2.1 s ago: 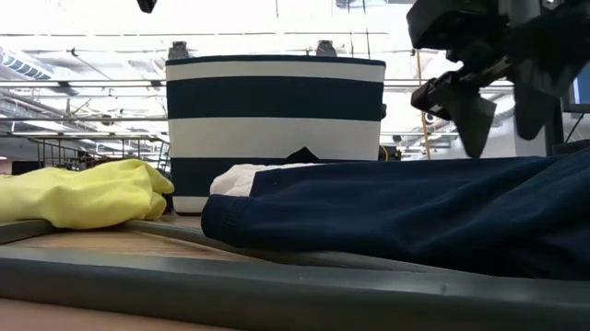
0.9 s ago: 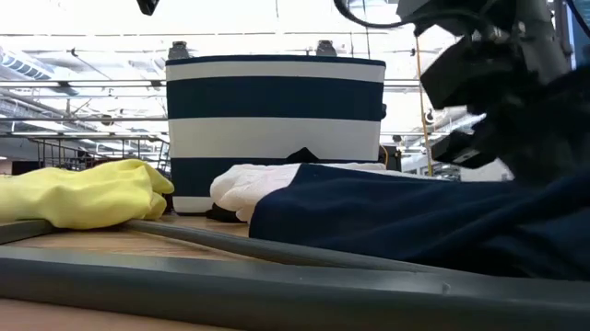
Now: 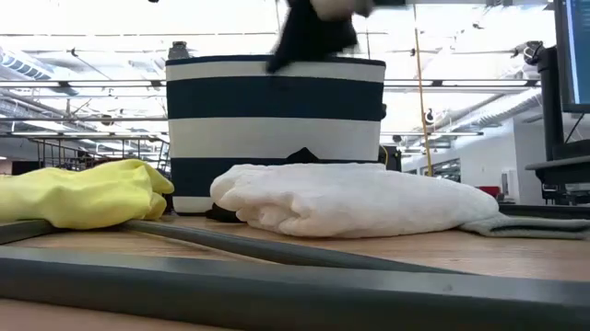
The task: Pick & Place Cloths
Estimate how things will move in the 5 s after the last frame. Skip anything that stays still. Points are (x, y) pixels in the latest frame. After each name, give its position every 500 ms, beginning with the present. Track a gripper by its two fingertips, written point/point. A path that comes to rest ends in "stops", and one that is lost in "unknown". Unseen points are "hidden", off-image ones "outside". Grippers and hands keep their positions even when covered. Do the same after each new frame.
navy boxer shorts: (323, 5) (330, 1) (336, 0) (325, 0) (319, 0) (317, 0) (311, 0) (310, 0) (238, 0) (175, 4) (132, 41)
robot's left gripper: outside outside outside outside outside outside outside outside outside outside (142, 42)/(143, 42)

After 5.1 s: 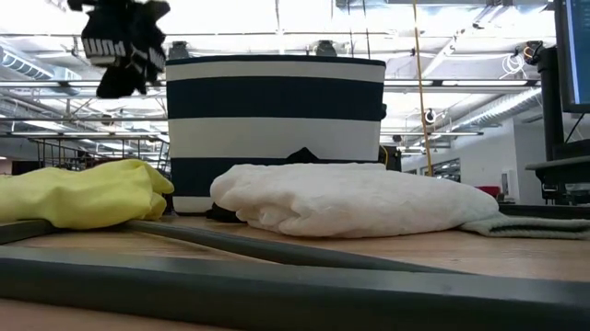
navy boxer shorts: (124, 50) (130, 113) (135, 153) (134, 158) (131, 156) (126, 161) (123, 166) (117, 170) stops
robot's left gripper: (139, 53)/(139, 53) (142, 109)/(142, 109) (145, 145)/(145, 145) (142, 152)/(149, 151) (137, 124)/(156, 121) (152, 116)/(164, 112) (136, 151)/(136, 151) (112, 157)/(118, 157) (128, 106)/(136, 104) (156, 51)/(160, 46) outside

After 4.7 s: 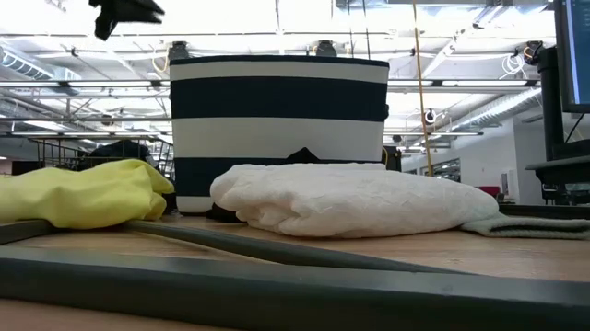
gray-green sock: (525, 226) (525, 226) (525, 226) (525, 226) (525, 226) (525, 226) (526, 226) (529, 225) (489, 184) (389, 87) (313, 11)
robot's left gripper: (164, 25)/(166, 17) outside outside outside outside outside outside outside outside outside outside
robot's right gripper: outside (416, 47)/(416, 47) (459, 93)/(456, 99) (469, 129)/(456, 136) (472, 174)/(468, 175) (466, 193)/(465, 189) (484, 220)/(488, 216) (486, 220)/(487, 219) (464, 161)/(464, 161) (396, 18)/(396, 18) outside

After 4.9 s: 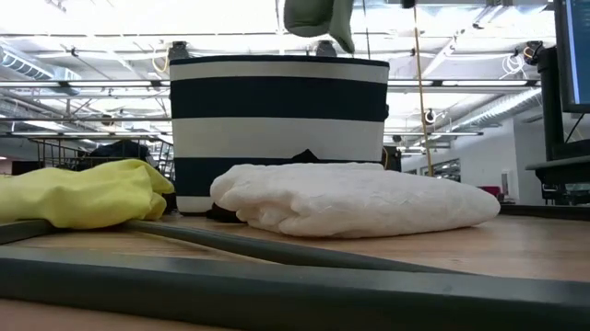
gray-green sock: (320, 11) (283, 13) (270, 20) (283, 23) (296, 21) (272, 11) (249, 0) hidden hidden hidden hidden
robot's right gripper: outside outside outside outside outside outside outside outside/(302, 9) stops

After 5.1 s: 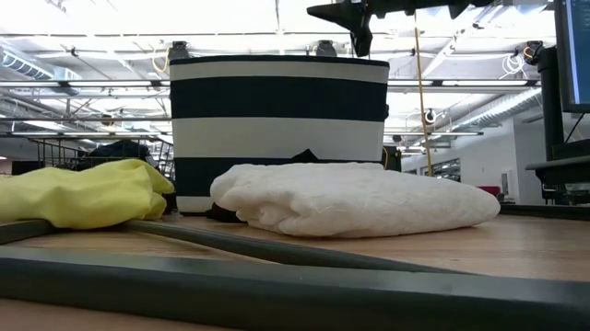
robot's right gripper: outside/(302, 14) outside/(304, 19) outside (319, 56)/(311, 57) (313, 115)/(300, 109) (306, 154)/(299, 145) (314, 181)/(306, 169) (309, 175)/(308, 173) (309, 174)/(309, 174) (310, 173)/(309, 171) (305, 176)/(300, 165)

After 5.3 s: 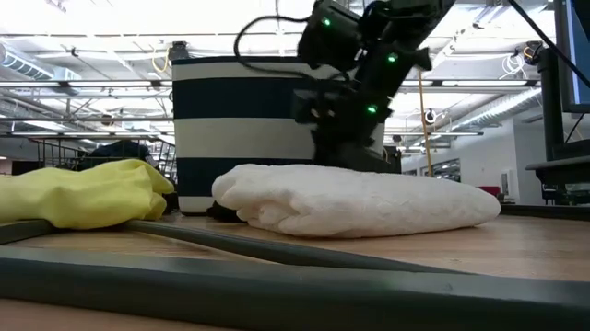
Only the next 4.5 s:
black cloth: (286, 197) (286, 190) (289, 139) (279, 41) (226, 6) (269, 14) (267, 14) (276, 16) (210, 21) (60, 9)
robot's right gripper: (312, 194)/(307, 182) (307, 179)/(306, 179) (291, 90)/(291, 90) outside outside outside outside outside outside outside

